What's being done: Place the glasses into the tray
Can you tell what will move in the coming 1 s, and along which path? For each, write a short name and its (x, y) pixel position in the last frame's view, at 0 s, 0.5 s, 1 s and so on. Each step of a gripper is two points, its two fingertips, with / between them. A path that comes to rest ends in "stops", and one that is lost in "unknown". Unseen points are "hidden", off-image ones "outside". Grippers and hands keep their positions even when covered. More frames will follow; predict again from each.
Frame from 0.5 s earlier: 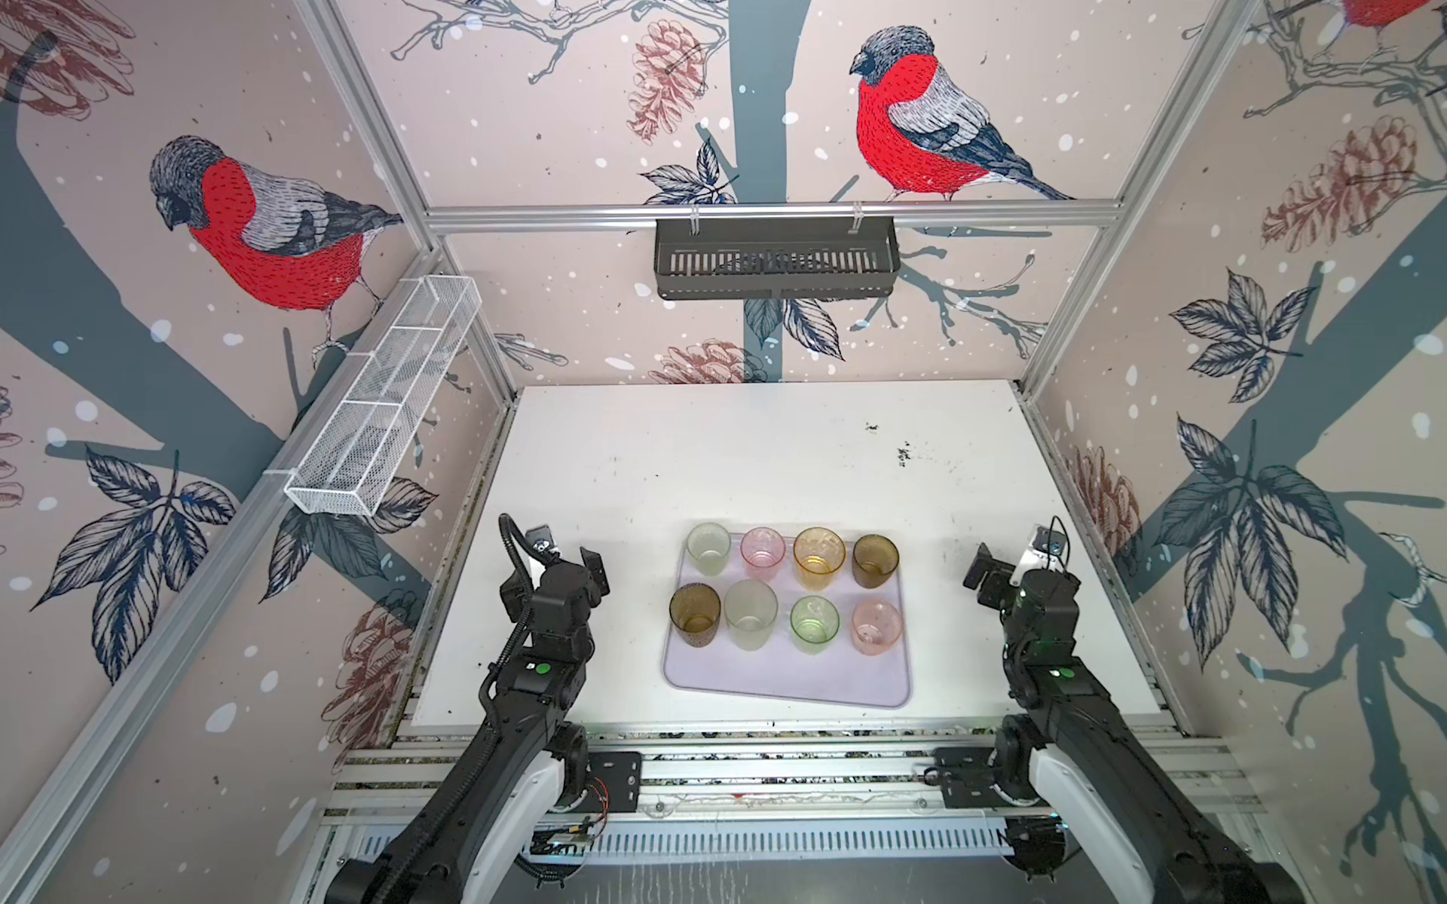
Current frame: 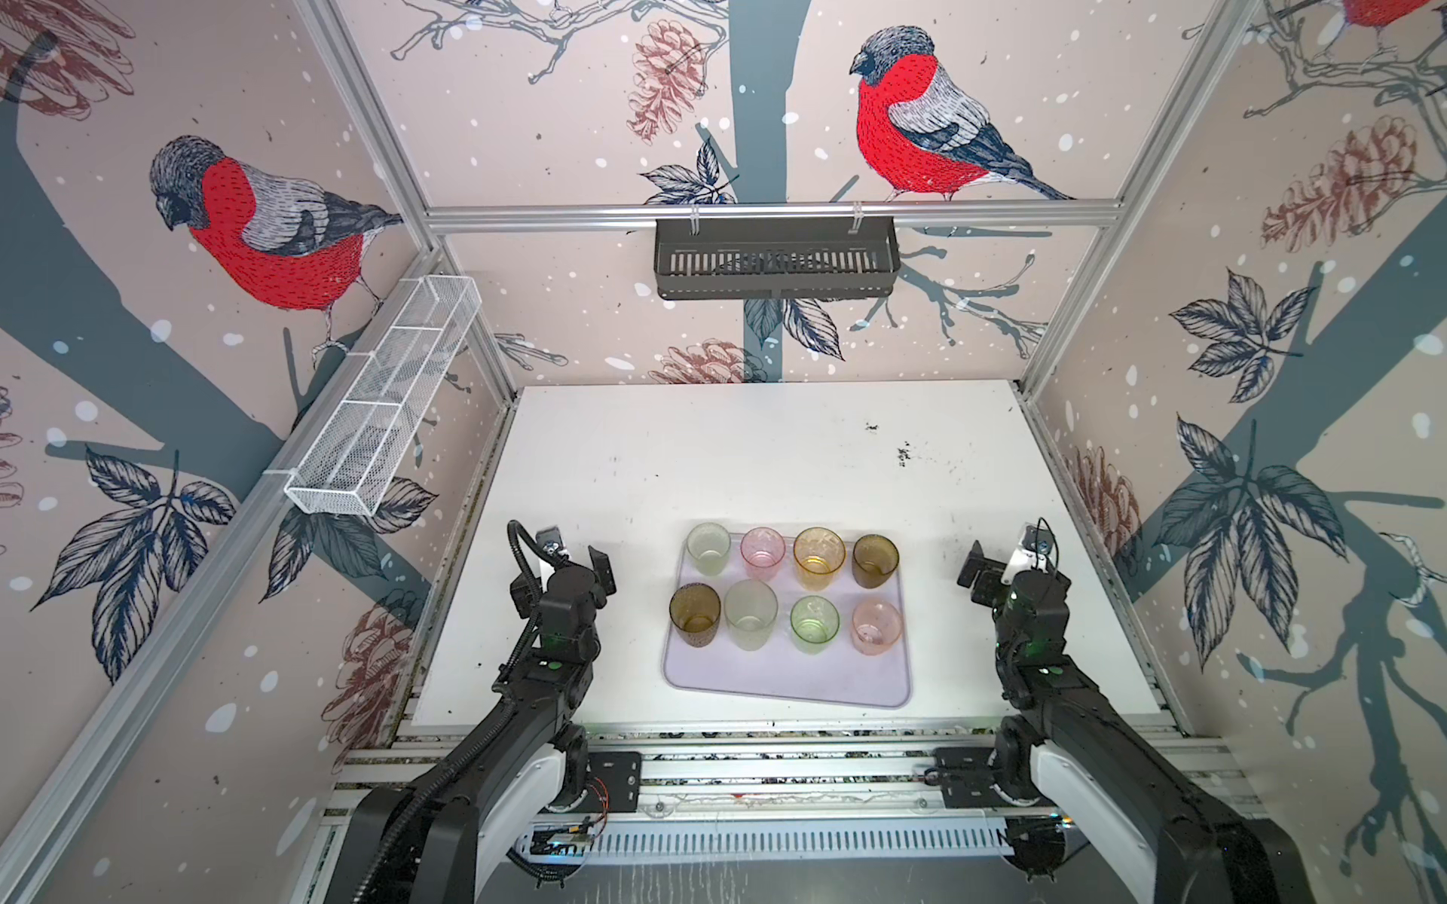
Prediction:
robot's left gripper: (529, 568)/(588, 550) (532, 550)/(591, 532) (536, 522)/(592, 505)
robot's right gripper: (980, 540)/(1040, 557) (975, 526)/(1034, 540) (973, 503)/(1031, 518)

